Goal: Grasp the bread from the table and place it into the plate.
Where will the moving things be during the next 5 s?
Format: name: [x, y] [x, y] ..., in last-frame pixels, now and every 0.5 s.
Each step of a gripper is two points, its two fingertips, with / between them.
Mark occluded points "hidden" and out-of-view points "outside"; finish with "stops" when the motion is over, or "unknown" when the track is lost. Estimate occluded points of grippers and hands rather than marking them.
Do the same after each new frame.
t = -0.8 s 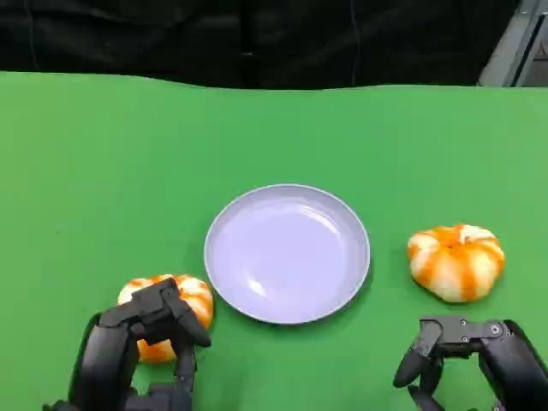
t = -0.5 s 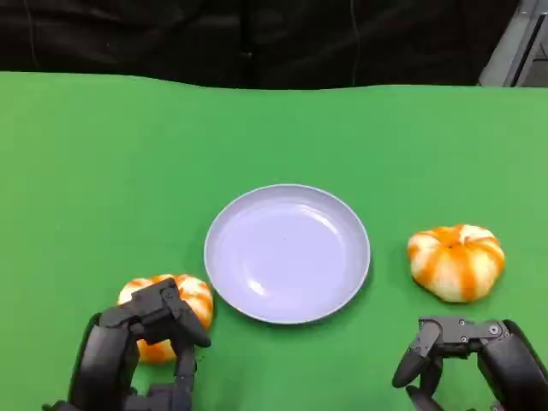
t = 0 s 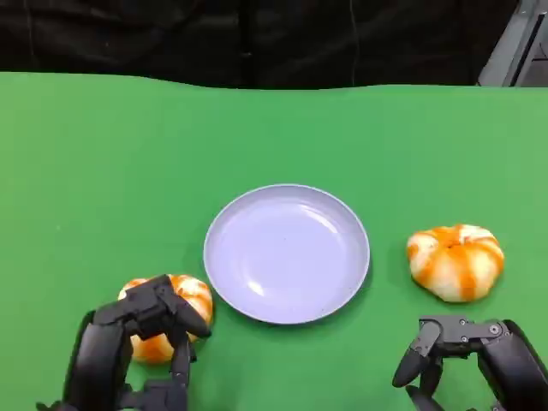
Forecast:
orange and white striped bread: [165, 318] [165, 316] [164, 314] [164, 313] [156, 299] [154, 283] [181, 252] [237, 217] [286, 219] [299, 242] [303, 247]
left gripper: [182, 344]/[208, 334] [184, 350]/[204, 313] [185, 356]/[201, 293] [186, 361]/[197, 272] [180, 337]/[187, 272] [178, 313]/[184, 267] [198, 288]/[210, 242] [247, 254]/[266, 211] [291, 259]/[316, 209] [279, 284]/[315, 202] [246, 275]/[291, 190]
right gripper: [408, 388]/[396, 384] [405, 388]/[392, 384] [402, 389]/[388, 384] [398, 390]/[384, 384] [397, 391]/[383, 387] [396, 392]/[381, 389] [393, 392]/[379, 389] [391, 392]/[377, 391] [389, 393]/[376, 393] stops

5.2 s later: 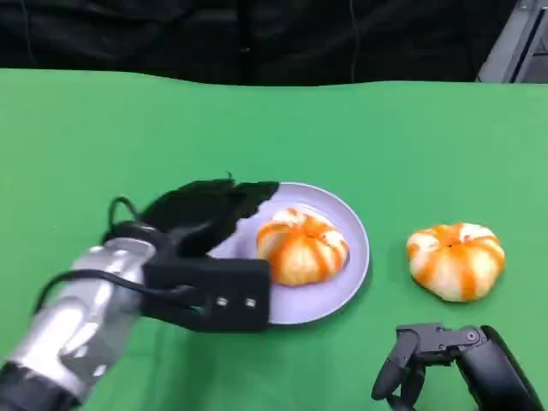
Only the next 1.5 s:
left gripper: [228, 267]/[278, 185] [205, 299]/[245, 244] [182, 332]/[211, 303] [158, 364]/[178, 361]

